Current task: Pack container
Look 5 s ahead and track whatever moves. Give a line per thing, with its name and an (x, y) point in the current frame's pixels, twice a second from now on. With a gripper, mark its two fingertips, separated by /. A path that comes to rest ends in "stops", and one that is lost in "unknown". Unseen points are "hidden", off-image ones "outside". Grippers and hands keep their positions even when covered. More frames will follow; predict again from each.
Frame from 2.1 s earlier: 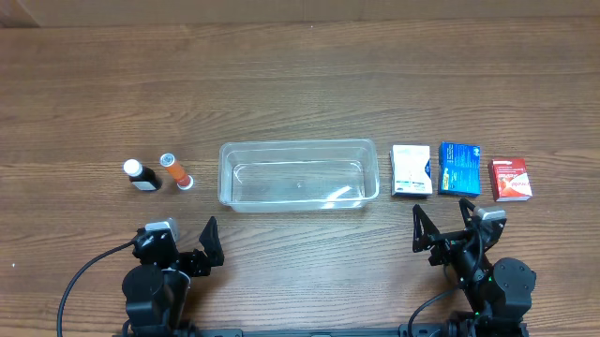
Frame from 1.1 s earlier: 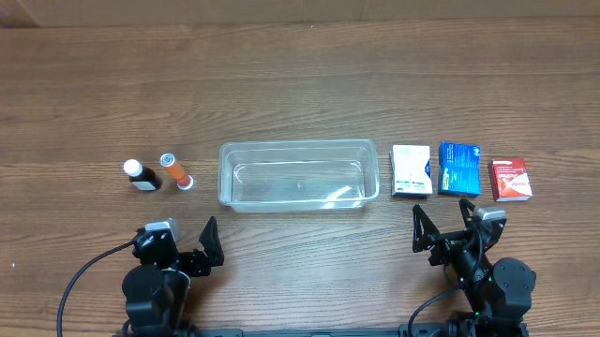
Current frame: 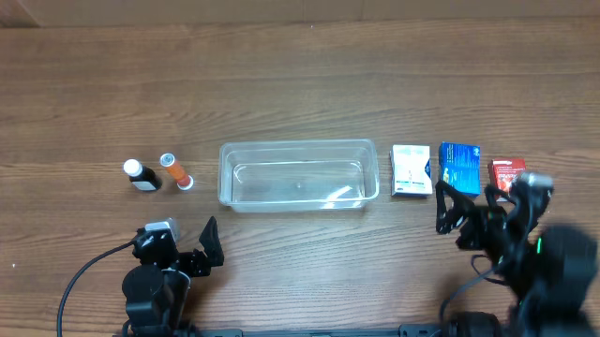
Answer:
white medicine box: (412, 170) (412, 170) (413, 168) (417, 164) (410, 160) (356, 160) (348, 174) (344, 177) stops
blue medicine box: (459, 169) (459, 169) (459, 169) (459, 169) (459, 169) (459, 169) (459, 169) (459, 169) (459, 169) (460, 165) (461, 150)
robot's right gripper: (436, 185)/(488, 188) (409, 156)/(455, 168) (390, 164)/(433, 171) (393, 166)/(426, 171) (408, 142)/(442, 146) (334, 158)/(366, 155) (331, 167)/(367, 163) (352, 153)/(403, 149) (447, 150)/(498, 160) (434, 170)/(481, 176) (442, 153)/(481, 161)

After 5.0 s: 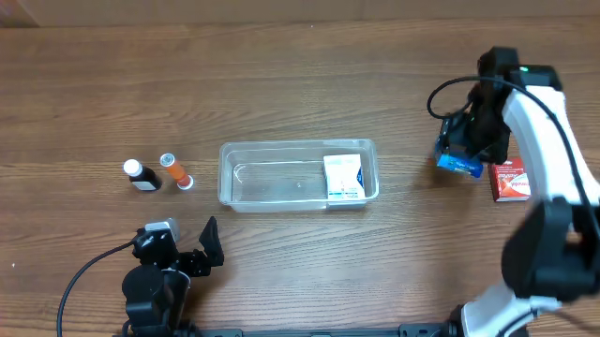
blue medicine box: (461, 149) (387, 142) (321, 162) (305, 177) stops
red medicine box: (510, 180) hidden (510, 180) (510, 180) (510, 180) (510, 180) (510, 180) (509, 181) (494, 180) (415, 155) (303, 170)
robot's right gripper: (443, 149)/(482, 156) (368, 149)/(405, 145) (307, 169)/(339, 166) (293, 175)/(330, 174) (328, 146)/(381, 147) (512, 122)/(564, 153) (503, 146)/(557, 159) (490, 167)/(540, 179) (479, 187)/(507, 199) (384, 150)/(415, 150) (274, 173)/(303, 169)

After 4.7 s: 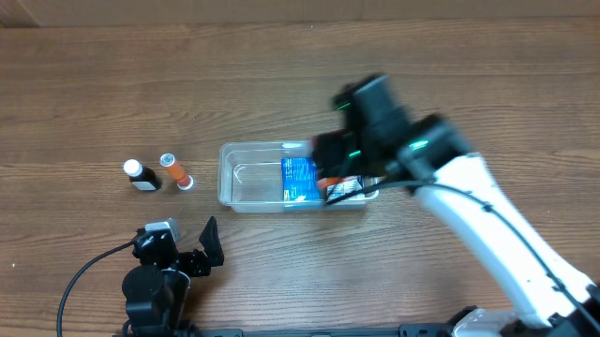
red medicine box: (335, 163) (281, 174) (276, 176) (270, 178) (260, 180) (253, 180) (252, 180) (256, 179) (262, 177) stops
robot's right gripper: (305, 168)/(334, 162) (267, 168)/(294, 165) (260, 165)/(288, 165) (256, 175)/(286, 175) (253, 178)/(284, 176) (261, 181)/(261, 180) (245, 196)/(245, 196) (254, 184)/(254, 184) (267, 163)/(267, 163) (244, 177)/(244, 177) (254, 182)/(254, 182)

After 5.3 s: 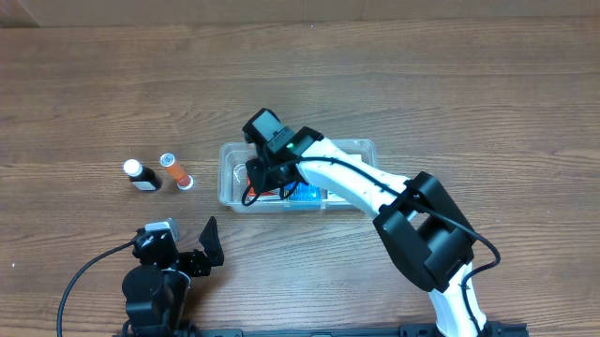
white medicine box: (344, 177) (344, 177) (348, 177) (356, 176) (362, 176) stops
blue medicine box: (301, 179) (304, 179) (309, 179) (318, 178) (323, 178) stops
red medicine box: (264, 178) (268, 181) (273, 180) (282, 178) (288, 177) stops
clear plastic container: (299, 175) (299, 175) (303, 175) (310, 174) (315, 174) stops
robot's left gripper: (167, 229)/(213, 221) (167, 229)/(213, 221) (167, 229)/(213, 221) (167, 229)/(213, 221) (167, 229)/(213, 221) (161, 218)/(208, 211) (166, 218)/(215, 215) (81, 167)/(150, 148) (23, 176)/(97, 150) (79, 169)/(130, 152) (108, 181)/(146, 168)
robot's right gripper: (266, 182)/(266, 182) (270, 168)/(270, 168) (242, 180)/(242, 180) (266, 181)/(266, 181) (252, 148)/(273, 142) (455, 57)/(516, 79) (497, 64)/(558, 94) stops

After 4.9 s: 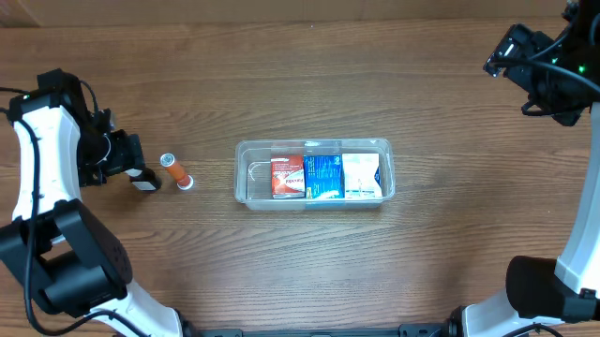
dark bottle with white cap: (142, 176) (142, 171) (140, 131) (183, 112) (265, 138) (256, 164) stops
orange tube: (176, 172) (176, 172) (176, 172) (176, 172) hidden (176, 172) (176, 172) (176, 172) (176, 172) (176, 172) (192, 168)
robot's left gripper: (103, 182)/(144, 169) (128, 176)/(151, 169) (119, 162)/(130, 159) (194, 100)/(206, 98) (261, 152)/(271, 150) (254, 171)/(263, 168) (255, 170)/(278, 162) (187, 139)/(243, 125) (121, 188)/(174, 165) (154, 176)/(188, 163) (170, 178)/(178, 175)

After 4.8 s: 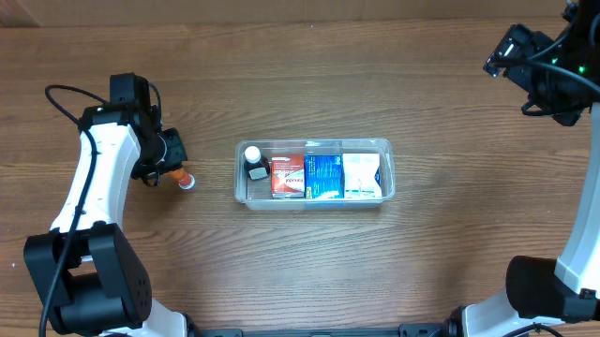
orange tube: (176, 172) (225, 161) (268, 158) (263, 167) (259, 176) (256, 182) stops
robot's left gripper: (171, 170)/(177, 168) (161, 141)/(171, 138) (266, 160)/(275, 160) (256, 186)/(264, 186) (253, 177)/(270, 178) (235, 177)/(269, 179) (93, 144)/(167, 126) (46, 169)/(134, 144) (50, 166)/(137, 141) stops
robot's right gripper: (496, 64)/(558, 95) (496, 65)/(558, 94) (496, 65)/(558, 95) (496, 64)/(558, 95) (496, 65)/(557, 95) (496, 65)/(558, 95) (496, 65)/(558, 94) (496, 65)/(558, 95) (529, 59)/outside (556, 105)/outside (448, 183)/(509, 182)

